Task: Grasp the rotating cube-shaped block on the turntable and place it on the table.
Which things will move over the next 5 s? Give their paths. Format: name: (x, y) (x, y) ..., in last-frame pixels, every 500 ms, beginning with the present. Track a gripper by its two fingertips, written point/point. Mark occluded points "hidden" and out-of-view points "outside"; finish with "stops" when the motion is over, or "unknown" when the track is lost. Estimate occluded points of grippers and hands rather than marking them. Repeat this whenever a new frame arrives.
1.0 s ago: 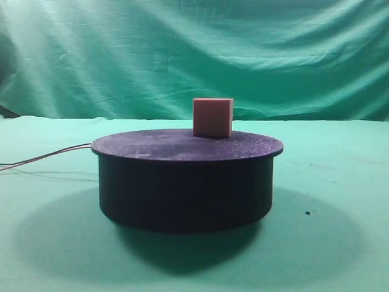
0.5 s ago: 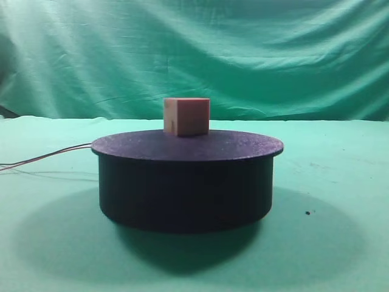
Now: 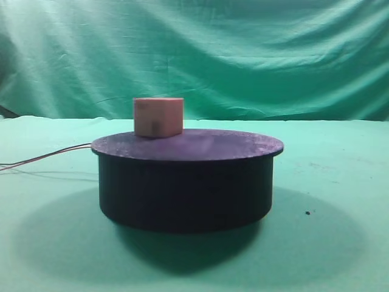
reddish-brown cube block: (159, 117) (142, 120) (140, 123) (172, 124) (205, 126) (231, 124) (243, 116) (283, 132) (330, 152) (377, 173) (386, 177)
black robot gripper: outside outside outside outside (266, 33)/(309, 48) (223, 61)/(309, 88) (225, 114)/(273, 119) outside outside outside outside

